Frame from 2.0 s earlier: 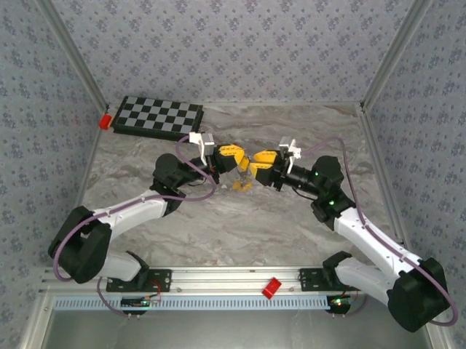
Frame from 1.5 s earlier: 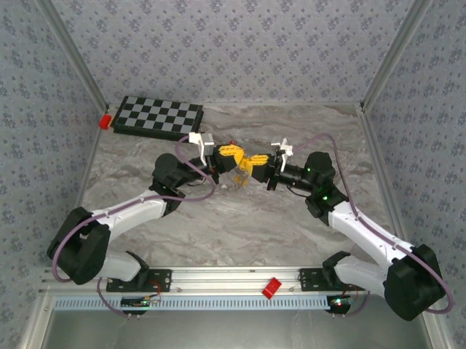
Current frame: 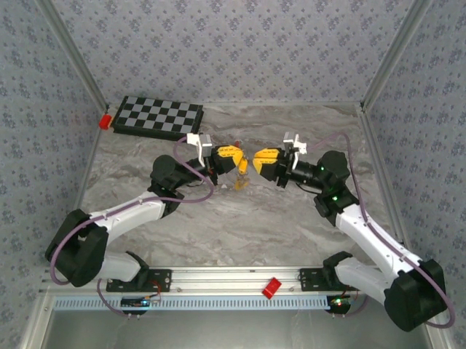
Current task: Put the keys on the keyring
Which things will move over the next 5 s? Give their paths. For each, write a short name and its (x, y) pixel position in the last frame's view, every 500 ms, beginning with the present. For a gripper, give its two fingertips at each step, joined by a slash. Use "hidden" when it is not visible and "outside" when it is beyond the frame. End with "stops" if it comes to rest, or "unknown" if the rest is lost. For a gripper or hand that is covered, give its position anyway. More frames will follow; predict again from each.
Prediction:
keyring with yellow-tagged keys: (241, 169) (240, 170) (243, 171) (243, 170) (243, 168) (241, 165) (237, 161) (237, 159) (238, 161) (239, 166) (240, 170)
robot's left gripper: (242, 151)/(242, 151) (242, 152)/(242, 152) (242, 152)/(242, 152) (242, 152)/(242, 152) (242, 151)/(242, 151) (237, 146)/(237, 146) (235, 144)/(235, 144) (234, 144)/(234, 144) (234, 144)/(234, 144) (235, 146)/(235, 146) (237, 152)/(237, 152)
robot's right gripper: (254, 160)/(256, 156) (249, 155)/(249, 152) (251, 152)/(251, 149) (246, 154)/(246, 152) (246, 159)/(247, 156) (249, 165)/(254, 157) (232, 176)/(245, 165) (235, 165)/(250, 157) (243, 156)/(260, 149) (259, 153)/(275, 147) (256, 155)/(261, 150)

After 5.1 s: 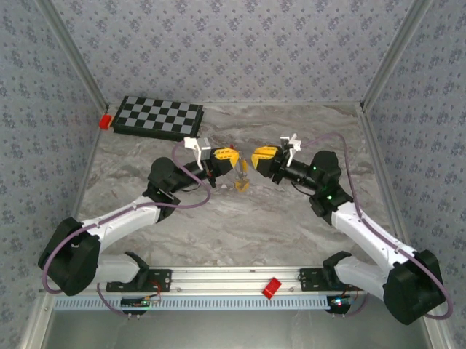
robot's right gripper: (252, 156)/(256, 152) (245, 157)/(247, 154) (241, 161)/(243, 158) (251, 160)/(253, 155) (245, 161)/(246, 157) (242, 166)/(243, 164) (244, 167)/(245, 162) (247, 158)/(248, 152) (242, 157)/(243, 151) stops

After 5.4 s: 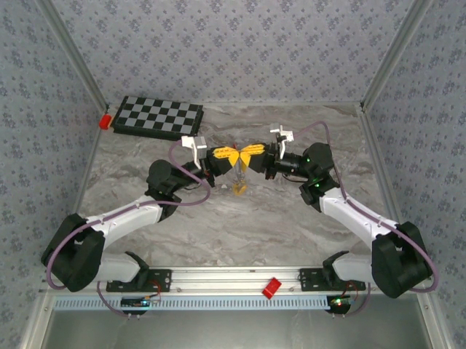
keyring with yellow-tagged keys: (239, 172) (241, 175) (243, 178) (241, 189) (240, 192) (240, 193) (240, 191) (241, 185) (241, 180) stops
robot's left gripper: (237, 151)/(237, 151) (237, 150)/(237, 151) (228, 148)/(230, 153) (234, 166)/(236, 172) (237, 173)/(239, 179) (240, 178)/(240, 178) (240, 178)/(240, 178) (239, 171)/(239, 171) (240, 161)/(240, 161) stops
robot's right gripper: (241, 154)/(241, 153) (241, 154)/(241, 154) (245, 163)/(245, 163) (243, 177)/(243, 177) (242, 179)/(242, 179) (242, 180)/(242, 180) (241, 180)/(243, 176) (252, 168)/(255, 161) (249, 160)/(251, 155) (249, 162)/(250, 156) (247, 165)/(247, 160)

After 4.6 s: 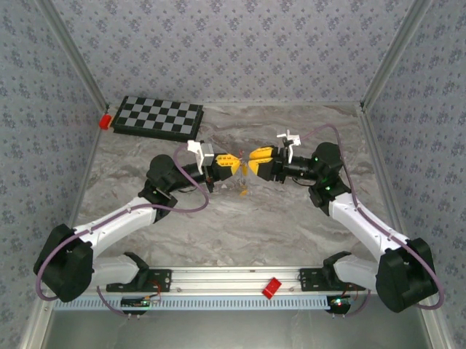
keyring with yellow-tagged keys: (242, 174) (241, 176) (241, 176) (241, 178) (240, 178) (240, 173) (241, 172) (239, 172) (240, 175) (241, 178) (238, 186)
robot's left gripper: (239, 160)/(239, 160) (239, 160)/(239, 160) (239, 160)/(239, 160) (239, 160)/(239, 160) (239, 159)/(239, 159) (239, 157)/(239, 157) (239, 156)/(239, 156) (239, 156)/(239, 156) (238, 154)/(238, 154) (228, 154)/(231, 159) (227, 169)/(230, 175)
robot's right gripper: (249, 163)/(250, 156) (246, 165)/(246, 161) (246, 165)/(246, 165) (243, 168)/(243, 167) (247, 169)/(247, 164) (251, 162)/(253, 155) (244, 163)/(245, 157) (243, 160)/(243, 156) (241, 158)/(241, 158) (242, 165)/(242, 165) (237, 177)/(237, 177)

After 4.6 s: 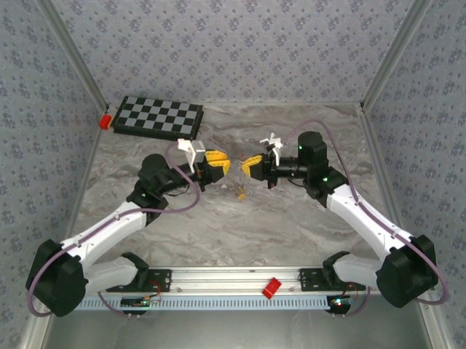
keyring with yellow-tagged keys: (241, 179) (238, 188) (233, 199) (234, 199) (234, 194) (236, 190) (239, 179) (237, 178) (234, 183) (235, 179) (235, 179)
robot's left gripper: (227, 156)/(230, 161) (227, 171)/(229, 177) (228, 178)/(230, 183) (229, 182)/(231, 185) (232, 182)/(232, 182) (231, 169)/(231, 169) (234, 165)/(234, 165) stops
robot's right gripper: (242, 167)/(242, 167) (237, 178)/(237, 178) (235, 185)/(235, 185) (233, 187)/(233, 187) (235, 187)/(235, 183) (250, 171)/(254, 164) (245, 158)/(246, 152) (244, 161)/(245, 156) (241, 165)/(241, 161) (241, 164)/(241, 164) (238, 168)/(238, 168)

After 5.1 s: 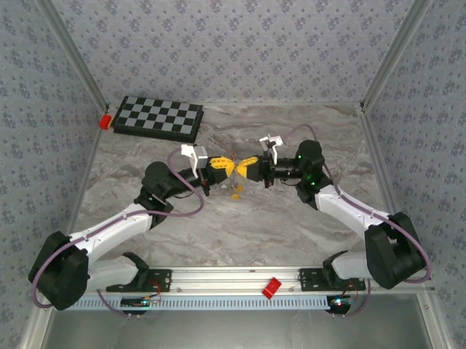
keyring with yellow-tagged keys: (235, 179) (240, 185) (232, 177) (240, 180) (237, 179) (236, 180) (241, 185) (238, 193) (235, 199) stops
robot's left gripper: (233, 162)/(233, 162) (234, 161)/(234, 161) (234, 160)/(234, 160) (235, 161)/(235, 161) (236, 161)/(236, 161) (235, 162)/(236, 163) (224, 165)/(227, 170) (226, 177)/(228, 182) (228, 179)/(231, 184) stops
robot's right gripper: (237, 168)/(237, 168) (241, 167)/(241, 164) (244, 166)/(245, 159) (240, 164)/(241, 160) (238, 165)/(238, 163) (239, 166)/(239, 166) (239, 174)/(239, 174) (235, 187)/(235, 187) stops

